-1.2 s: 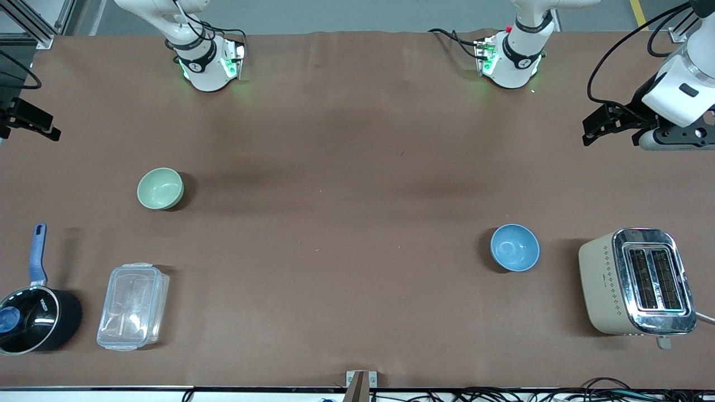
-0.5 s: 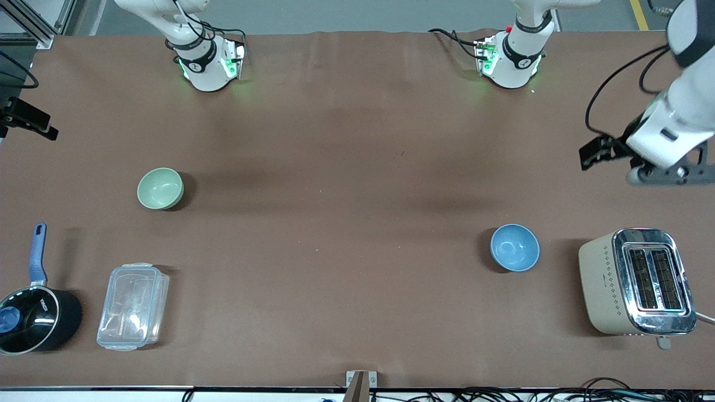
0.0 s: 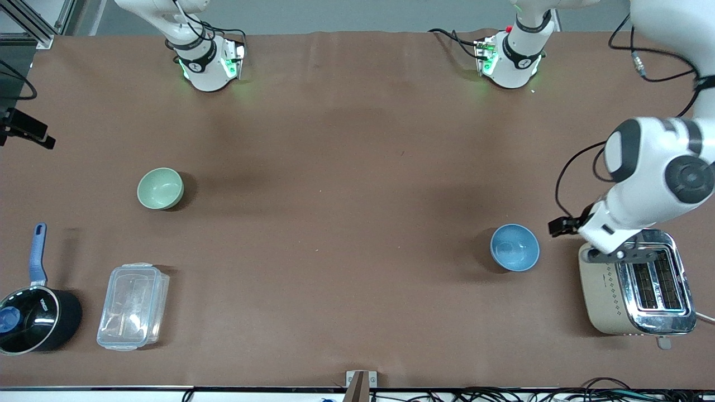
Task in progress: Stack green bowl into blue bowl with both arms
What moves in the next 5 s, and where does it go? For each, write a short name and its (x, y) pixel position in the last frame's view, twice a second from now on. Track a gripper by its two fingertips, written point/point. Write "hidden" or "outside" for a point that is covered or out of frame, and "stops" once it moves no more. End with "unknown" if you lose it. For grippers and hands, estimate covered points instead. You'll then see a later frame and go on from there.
green bowl: (161, 189) (161, 189) (161, 189) (161, 189) (161, 189) (161, 189) (150, 188) (137, 188) (124, 188) (199, 191) (279, 195)
blue bowl: (515, 248) (515, 248) (515, 248) (508, 251) (489, 251) (416, 233) (383, 223) (360, 217) (337, 210) stops
robot's left gripper: (553, 235)/(590, 234) (525, 247)/(552, 247) (525, 249)/(540, 250) (532, 252)/(534, 252) (512, 254)/(514, 254) (442, 234)/(444, 234) (378, 210)/(380, 210) (351, 204)/(354, 204) (355, 228)/(375, 224) (470, 255)/(506, 246) (585, 220)/(631, 218)
robot's right gripper: (7, 143)/(53, 146) (46, 172)/(83, 175) (101, 184)/(131, 186) (121, 187)/(147, 191) (134, 189)/(156, 190) (144, 190)/(153, 190) (143, 190)/(145, 190) (90, 187)/(92, 187) (93, 190)/(94, 190) (171, 193)/(173, 193) (263, 194)/(265, 194)

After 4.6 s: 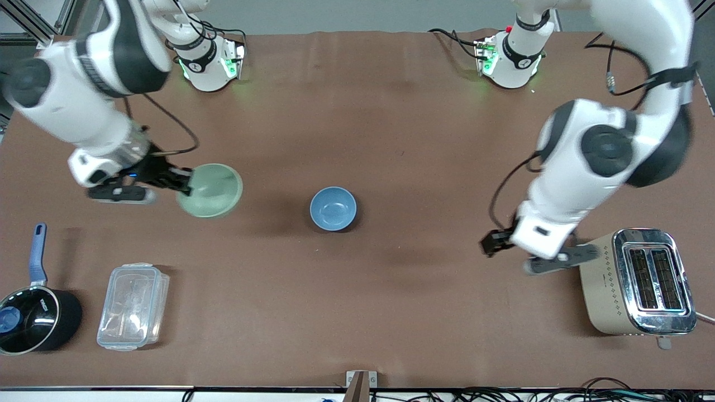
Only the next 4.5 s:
green bowl: (210, 191) (288, 195) (322, 198) (326, 200) (330, 202) stops
robot's left gripper: (485, 254)/(522, 245) (593, 214)/(640, 213) (623, 171)/(673, 169) (618, 147)/(667, 147) (615, 145)/(664, 145) (616, 149)/(665, 150) stops
robot's right gripper: (185, 193)/(186, 193) (269, 195)/(271, 195) (302, 198)/(304, 198) (311, 201)/(313, 201) (313, 202)/(315, 202) (313, 203)/(316, 203) (303, 205)/(326, 206) (217, 201)/(251, 207) (93, 183)/(135, 187) outside/(46, 132)

